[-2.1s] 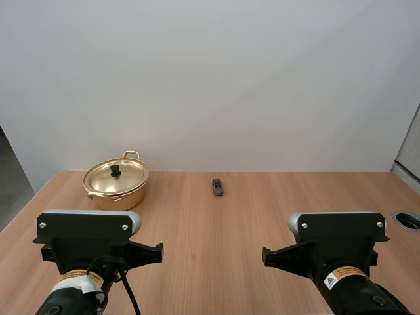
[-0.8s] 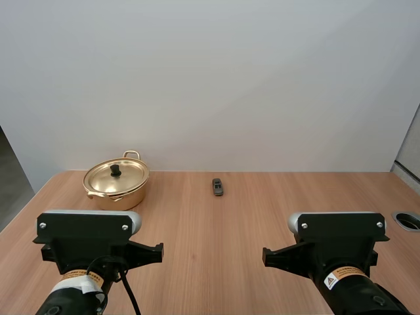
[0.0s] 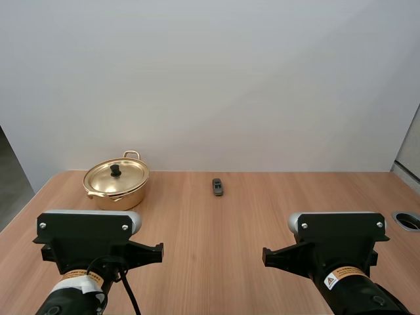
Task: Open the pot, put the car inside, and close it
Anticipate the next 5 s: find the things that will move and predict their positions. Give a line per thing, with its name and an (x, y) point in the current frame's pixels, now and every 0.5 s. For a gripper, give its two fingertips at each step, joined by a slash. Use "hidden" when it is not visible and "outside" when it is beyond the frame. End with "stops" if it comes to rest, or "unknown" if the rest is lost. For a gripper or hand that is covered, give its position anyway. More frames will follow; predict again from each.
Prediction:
robot's left gripper: (123, 223)/(123, 223) (123, 223)/(123, 223) (123, 223)/(123, 223) (123, 223)/(123, 223) (123, 223)/(123, 223) (123, 223)/(123, 223) (122, 221)/(122, 221) (114, 172)/(114, 172) (85, 101)/(85, 101) (61, 79)/(61, 79) (65, 90)/(65, 90)
robot's right gripper: (302, 234)/(302, 234) (302, 234)/(302, 234) (302, 234)/(302, 234) (302, 234)/(302, 234) (302, 234)/(302, 234) (297, 234)/(297, 234) (309, 220)/(309, 220) (308, 170)/(308, 170) (318, 130)/(318, 130) (291, 111)/(291, 111) (249, 118)/(249, 118)

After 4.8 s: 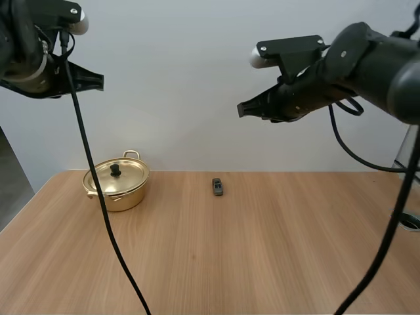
gold pot lid: (116, 176) (116, 176) (116, 176) (116, 176) (116, 176) (116, 176) (116, 176) (117, 175) (112, 150) (92, 81) (83, 72)
robot's left gripper: (53, 85)/(53, 85) (80, 113)/(81, 113) (96, 135)/(127, 140) (100, 137)/(130, 140) (105, 151)/(134, 151) (106, 163)/(134, 165) (109, 169)/(135, 172) (115, 169)/(130, 171) (115, 153)/(125, 154) (91, 70)/(105, 72) (82, 56)/(97, 59)
robot's right gripper: (266, 114)/(266, 114) (241, 128)/(241, 128) (220, 124)/(246, 117) (217, 119)/(243, 113) (214, 138)/(240, 131) (214, 139)/(240, 133) (214, 139)/(240, 133) (214, 139)/(240, 133) (214, 140)/(240, 134) (215, 162)/(238, 157) (204, 186)/(225, 178)

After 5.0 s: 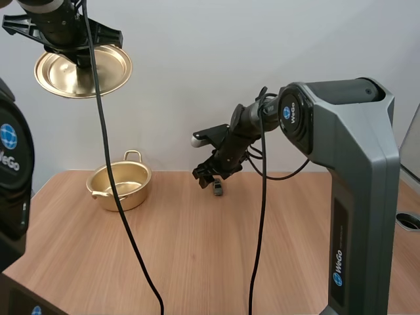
gold pot lid: (83, 72) (85, 73) (91, 73) (90, 72) (63, 44) (36, 27) (30, 27) stops
dark gray toy car: (217, 187) (217, 187) (217, 187) (220, 175) (194, 158) (158, 155) (137, 159) (124, 164) (119, 174) (120, 177) (119, 187)
robot's left gripper: (82, 56)/(97, 59) (82, 60)/(97, 62) (89, 59)/(103, 61) (89, 60)/(103, 62) (78, 41)/(94, 44) outside/(35, 3) outside/(35, 2) outside outside outside outside
robot's right gripper: (204, 186)/(225, 178) (203, 189)/(223, 178) (205, 194)/(224, 184) (216, 193)/(226, 189) (194, 149)/(204, 145) (144, 156)/(154, 150) (121, 158)/(130, 150) (110, 162)/(119, 154) (105, 179)/(115, 171) (108, 178)/(117, 171) (102, 176)/(121, 160)

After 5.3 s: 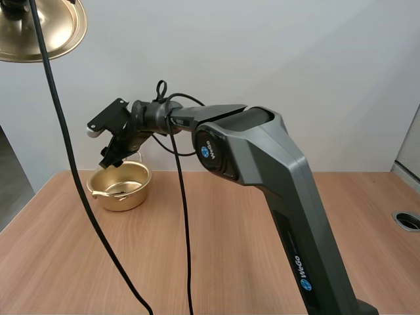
gold pot lid: (26, 24) (53, 58) (85, 116) (111, 165) (114, 167) (115, 170) (115, 173) stops
robot's left gripper: outside (48, 38)/(66, 42) (98, 113)/(111, 113) (107, 155)/(119, 155) (111, 158)/(122, 158) (114, 168)/(124, 168) (115, 171)/(125, 171) (113, 171)/(134, 172) (114, 143)/(140, 148) (111, 114)/(112, 114) (98, 55)/(98, 55)
robot's right gripper: (110, 160)/(128, 143) (190, 118)/(190, 118) (231, 100)/(231, 100) (232, 74)/(232, 74) (237, 39)/(237, 39) (240, 24)/(240, 24) (241, 23)/(241, 23) (241, 23)/(241, 23) (248, 27)/(248, 27) (270, 41)/(270, 41) (295, 75)/(295, 75)

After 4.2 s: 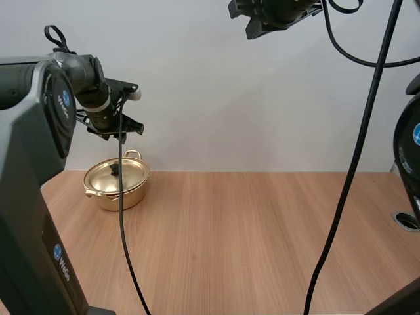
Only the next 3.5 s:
robot's left gripper: (111, 137)/(131, 142) (105, 91)/(105, 91) (95, 38)/(95, 38) (105, 44)/(105, 44) (89, 54)/(89, 54) (120, 182)/(120, 182) (129, 226)/(129, 226) (129, 226)/(129, 226)
robot's right gripper: (251, 29)/(251, 29) (275, 61)/(275, 61) (296, 94)/(296, 94) (289, 105)/(289, 105) (301, 152)/(301, 152) (302, 209)/(302, 209) (304, 225)/(304, 225) (300, 234)/(300, 234)

